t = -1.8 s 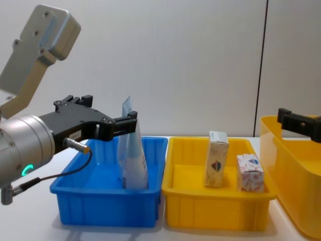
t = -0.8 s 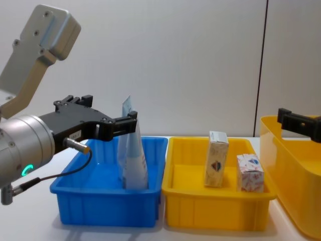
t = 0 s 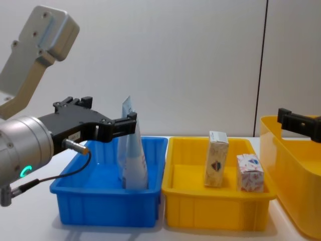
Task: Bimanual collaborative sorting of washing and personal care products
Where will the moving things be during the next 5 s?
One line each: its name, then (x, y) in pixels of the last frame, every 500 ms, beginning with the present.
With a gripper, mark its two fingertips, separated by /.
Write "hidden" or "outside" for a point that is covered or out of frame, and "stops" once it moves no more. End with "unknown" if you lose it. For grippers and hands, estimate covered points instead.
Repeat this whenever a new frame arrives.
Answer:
blue and white facial cleanser tube: (135, 157) (135, 157) (135, 157) (135, 157) (135, 157) (134, 157) (138, 157) (148, 160) (149, 163) (148, 161) (143, 153)
left gripper: (134, 123)/(88, 104) (131, 132)/(86, 114) (145, 151)/(103, 134) (149, 161)/(108, 147) (148, 166)/(109, 154) (146, 161)/(107, 153) (166, 147)/(126, 144) (176, 143)/(143, 141) (174, 141)/(162, 141) (170, 137)/(163, 137) (160, 120)/(153, 120)

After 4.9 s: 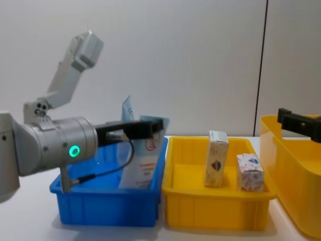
blue and white facial cleanser tube: (143, 157) (143, 141) (142, 125) (150, 106) (172, 83) (188, 80) (195, 86) stops
left gripper: (161, 125)/(154, 125) (154, 100)/(148, 101) (148, 75)/(141, 77) (151, 49)/(145, 52) (172, 20)/(165, 24) (188, 13)/(181, 18) (196, 19)/(189, 24) (196, 21)/(189, 25) stops
right gripper: (280, 116)/(320, 113) (280, 116)/(320, 113) (280, 116)/(320, 113) (280, 116)/(320, 113) (280, 116)/(320, 113) (280, 116)/(320, 113) (274, 115)/(314, 111) (256, 113)/(298, 106) (239, 110)/(281, 101) (219, 112)/(261, 101) (198, 113)/(241, 100)

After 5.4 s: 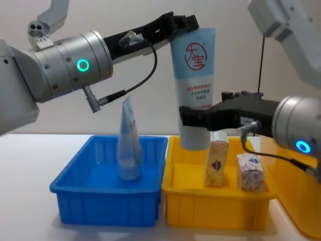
blue and white facial cleanser tube: (194, 88) (195, 87) (195, 87) (200, 87) (209, 87) (248, 76) (301, 60) (319, 50) hidden hidden (317, 172)
left gripper: (195, 23)/(188, 27) (195, 23)/(188, 27) (195, 23)/(188, 27) (199, 21)/(188, 28) (205, 16)/(189, 30) (210, 13)/(186, 32) (213, 11)/(183, 34) stops
right gripper: (182, 114)/(225, 99) (182, 115)/(217, 102) (183, 115)/(209, 106) (191, 114)/(210, 107) (203, 112)/(219, 107) (241, 101)/(255, 97) (292, 86)/(307, 83) outside outside outside outside

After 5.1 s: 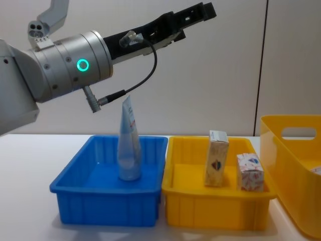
left gripper: (213, 11)/(183, 34) (213, 11)/(183, 35) (199, 48)/(166, 59) (177, 87)/(139, 86) (160, 105)/(118, 97) (147, 113)/(104, 100) (134, 122)/(89, 102) stops
right gripper: outside outside outside outside outside outside (280, 116)/(320, 113) (272, 129)/(314, 124) (263, 141)/(307, 135) (254, 153)/(300, 147) (240, 165)/(286, 158)

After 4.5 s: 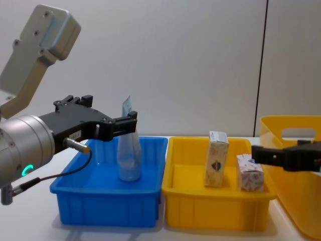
pink patterned soap box: (250, 178) (250, 178) (250, 178) (250, 178) (250, 178) (250, 178) (247, 174) (243, 168) (253, 123) (267, 69) (307, 50)
right gripper: (254, 153)/(300, 147) (240, 165)/(286, 158) (231, 173)/(277, 165) (224, 177)/(269, 169) (223, 178)/(264, 171) (227, 177)/(260, 171) (229, 173)/(256, 167) (232, 165)/(251, 161) (247, 116)/(265, 113) (266, 57)/(282, 55) (310, 36)/(314, 34)

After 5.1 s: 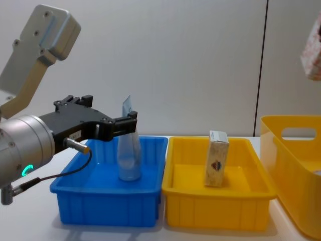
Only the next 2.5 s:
right gripper: (320, 33)/(320, 32) outside outside outside outside (319, 73)/(320, 73)

